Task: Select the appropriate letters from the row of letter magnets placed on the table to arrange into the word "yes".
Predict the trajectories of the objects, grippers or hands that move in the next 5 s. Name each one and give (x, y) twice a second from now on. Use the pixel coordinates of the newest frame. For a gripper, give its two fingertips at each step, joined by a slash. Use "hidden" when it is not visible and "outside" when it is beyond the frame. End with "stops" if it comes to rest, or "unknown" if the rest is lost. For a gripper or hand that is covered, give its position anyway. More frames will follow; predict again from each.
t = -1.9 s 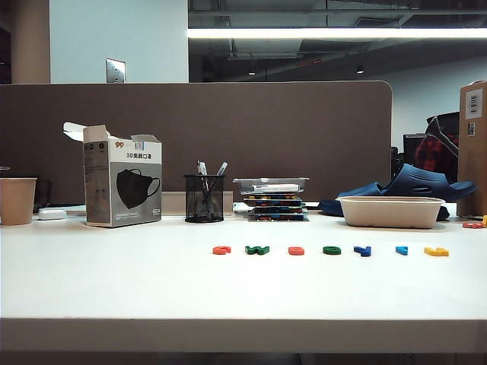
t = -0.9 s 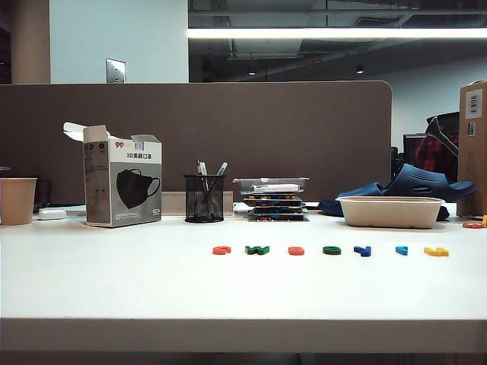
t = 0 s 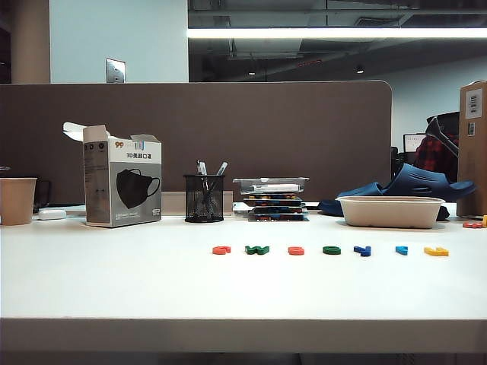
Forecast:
robot's right gripper: outside outside outside outside outside outside outside outside outside (359, 103)/(359, 104) (356, 168)/(369, 172)

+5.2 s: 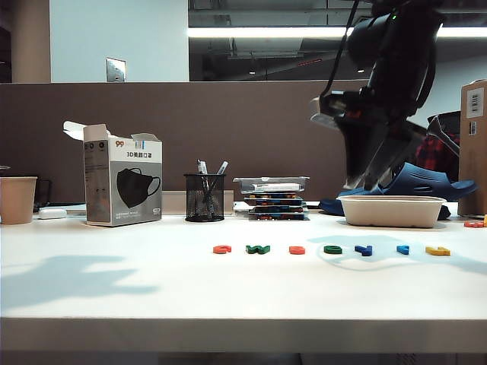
dark blue letter y magnet: (363, 251) (363, 251) (363, 251) (363, 251) (364, 250) (364, 250) (364, 250) (324, 221) (278, 203) (246, 222) (240, 266)
robot's right gripper: (352, 185)/(367, 188) (353, 213)/(365, 212) (352, 241)/(363, 239) (346, 241)/(357, 239) (348, 251)/(359, 248) (351, 251)/(358, 249) (351, 249)/(352, 248) (333, 210)/(335, 210) (278, 193)/(280, 193) (242, 229)/(244, 229) (228, 262)/(231, 262)

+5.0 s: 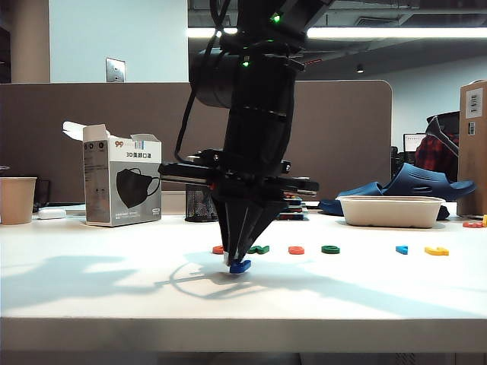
robot's right gripper: (228, 262)/(232, 262) (229, 269)/(232, 269) (224, 269)/(235, 269) (215, 256)/(232, 257) (257, 179)/(279, 181) (305, 190)/(329, 190) (317, 239)/(342, 238) (316, 246)/(340, 245) (317, 251)/(340, 250) (316, 252)/(340, 251) (319, 252)/(336, 251)

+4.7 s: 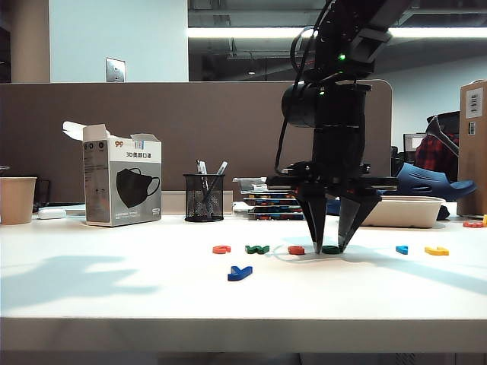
green letter e magnet: (330, 249) (330, 249) (330, 249) (330, 249) (330, 249) (328, 222) (326, 188) (314, 182) (300, 196) (290, 234) (289, 266)
robot's right gripper: (317, 252)/(339, 251) (319, 252)/(337, 251) (321, 252)/(335, 251) (321, 252)/(334, 251) (321, 251)/(334, 250) (315, 215)/(328, 215) (317, 189)/(332, 190) (306, 165)/(321, 166) (289, 197)/(306, 198) (280, 236)/(297, 237) (278, 268)/(296, 269)

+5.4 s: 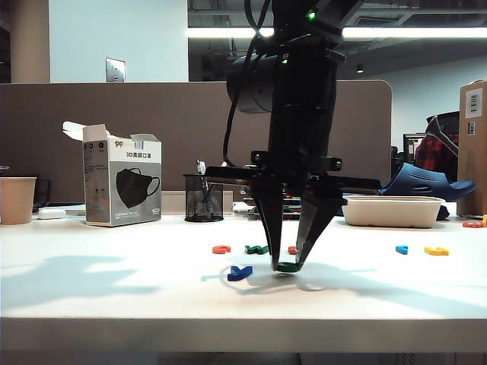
green letter e magnet: (288, 267) (284, 269) (279, 271) (273, 271) (270, 271) (272, 272) (281, 273) stops
robot's right gripper: (276, 267)/(294, 268) (273, 267)/(290, 268) (271, 274)/(289, 275) (262, 273)/(295, 275) (262, 273)/(295, 275) (262, 273)/(300, 275) (272, 274)/(310, 275) (272, 263)/(309, 265) (255, 223)/(289, 227) (270, 182)/(301, 186) (304, 186)/(334, 188)

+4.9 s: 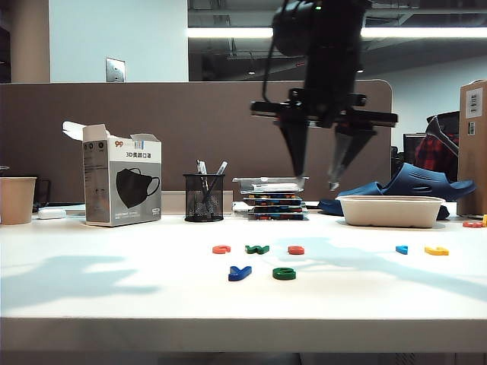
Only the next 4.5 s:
robot's right gripper: (301, 186)/(331, 188) (296, 183)/(325, 186) (289, 209)/(318, 210) (283, 225)/(312, 228) (278, 246)/(307, 248) (278, 250)/(307, 251) (285, 250)/(301, 252) stops

